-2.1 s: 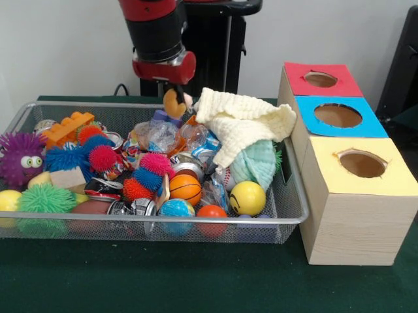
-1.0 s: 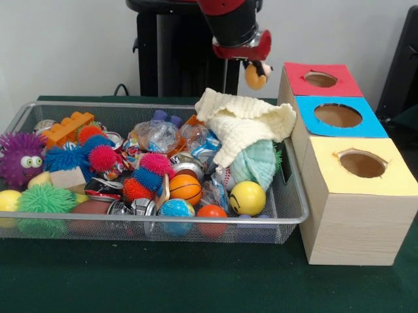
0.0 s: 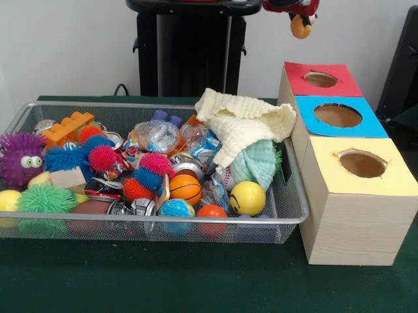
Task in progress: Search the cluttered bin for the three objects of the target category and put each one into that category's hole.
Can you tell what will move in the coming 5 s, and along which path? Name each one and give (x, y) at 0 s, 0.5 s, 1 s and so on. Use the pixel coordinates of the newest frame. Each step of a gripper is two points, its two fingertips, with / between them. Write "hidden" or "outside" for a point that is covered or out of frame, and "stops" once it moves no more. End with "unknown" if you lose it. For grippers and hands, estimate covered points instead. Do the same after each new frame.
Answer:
small orange plush toy: (302, 25) (303, 31) (306, 46) (309, 58) (312, 67) (318, 65) (322, 56) (321, 63) (320, 67) stops
gripper: (300, 30)/(299, 30) (301, 36)/(300, 36) (304, 50)/(303, 50) (307, 63)/(305, 63) (308, 78)/(306, 78) (316, 68)/(315, 68) (322, 55)/(321, 55) (319, 65)/(318, 65) (320, 67)/(319, 67) (321, 67)/(319, 67) (323, 68)/(316, 67)

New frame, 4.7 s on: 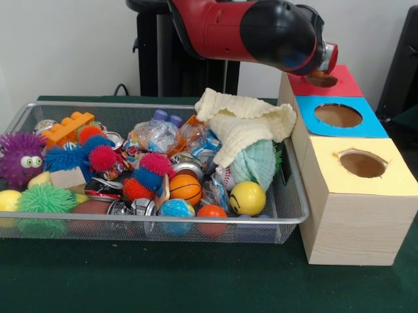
small orange plush toy: (320, 68) (323, 71) (323, 72) (323, 76) (323, 80) (323, 84) hidden hidden hidden hidden hidden
gripper: (321, 67)/(319, 67) (332, 70)/(313, 67) (331, 70)/(312, 68) (331, 72)/(312, 69) (332, 77)/(312, 75) (332, 85)/(311, 84) (318, 85)/(296, 84) (293, 74)/(270, 73) (258, 94)/(233, 92) (183, 91)/(158, 88) (160, 105)/(137, 101)

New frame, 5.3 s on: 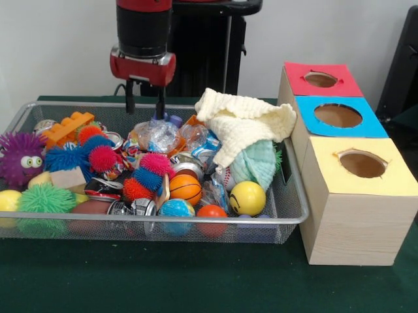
purple spiky toy with eyes: (21, 159) (21, 159) (21, 159) (21, 159) (19, 160) (18, 160) (21, 160) (21, 160) (20, 162) (16, 170) (13, 176)
multicolored spiky caterpillar toy: (97, 145) (97, 145) (92, 150) (82, 161) (99, 164) (106, 166) stops
gripper: (153, 117)/(131, 114) (128, 133)/(108, 130) (103, 152)/(83, 148) (81, 177)/(61, 173) (73, 181)/(52, 176) (61, 167)/(40, 162) (39, 149)/(17, 143) (19, 147)/outside (27, 161)/(6, 155) (36, 186)/(15, 180) (43, 208)/(22, 202)

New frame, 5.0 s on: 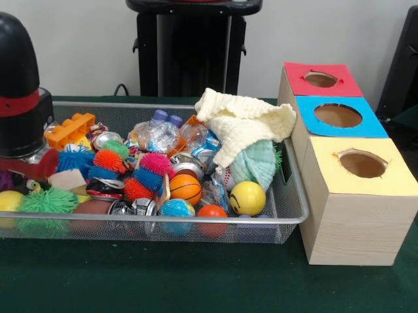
yellow plush duck: (43, 189) (42, 186) (48, 182) (49, 181) (48, 179) (56, 165) (63, 154) (80, 132) (116, 108) (167, 87) (207, 63)
blue spiky ball: (71, 166) (74, 162) (79, 160) (78, 161) (78, 160) (87, 150) (93, 146) (100, 142) (109, 130) (98, 138) (98, 138)
purple spiky toy with eyes: (13, 177) (13, 173) (16, 169) (16, 169) (19, 166) (23, 158) (25, 161) (29, 165) stops
multicolored spiky caterpillar toy: (106, 166) (108, 164) (112, 163) (112, 163) (111, 164) (113, 164) stops
orange toy brick: (70, 130) (71, 130) (72, 129) (72, 130) (73, 129) (69, 128) (68, 128) (71, 130) (78, 132) (76, 138) (76, 138)
wooden cube: (67, 183) (73, 181) (81, 178) (77, 179) (74, 181) (79, 177) (83, 174) (72, 177) stops
gripper: (42, 207)/(22, 202) (48, 199)/(27, 192) (54, 187)/(32, 180) (39, 192)/(38, 192) (42, 184)/(42, 184) (54, 161)/(54, 161) (61, 152)/(61, 152) (77, 128)/(77, 128) (108, 105)/(108, 105) (158, 86)/(158, 86) (196, 63)/(196, 63)

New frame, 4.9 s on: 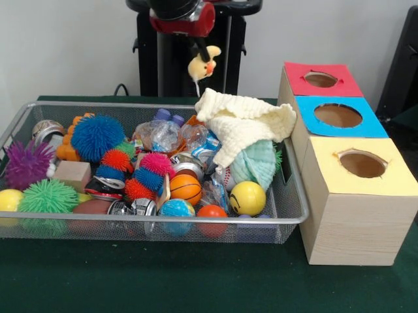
yellow plush duck: (203, 64) (238, 51) (265, 54) (290, 57) (307, 56) (319, 58) (326, 57) (333, 45) (333, 54) (334, 60) (332, 64)
gripper: (195, 63)/(195, 63) (233, 47)/(233, 47) (263, 51)/(263, 51) (286, 54)/(286, 54) (303, 53)/(303, 53) (314, 56)/(314, 56) (321, 55)/(321, 55) (328, 42)/(328, 42) (328, 52)/(328, 52) (330, 60)/(330, 60) (331, 62)/(331, 62)

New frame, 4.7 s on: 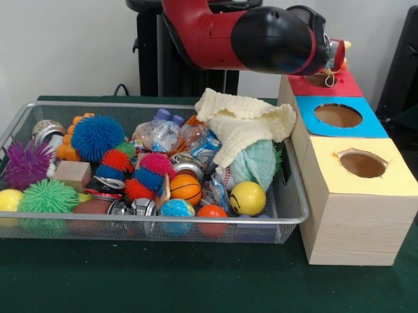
yellow plush duck: (334, 61) (331, 66) (326, 71) (321, 76) hidden hidden hidden hidden hidden hidden hidden
gripper: (332, 62)/(332, 62) (329, 62)/(329, 62) (321, 68)/(321, 68) (320, 74)/(310, 73) (325, 80)/(304, 79) (310, 86)/(289, 85) (284, 84)/(263, 82) (270, 81)/(248, 78) (235, 84)/(213, 79) (194, 75)/(173, 69) (143, 113)/(123, 106)

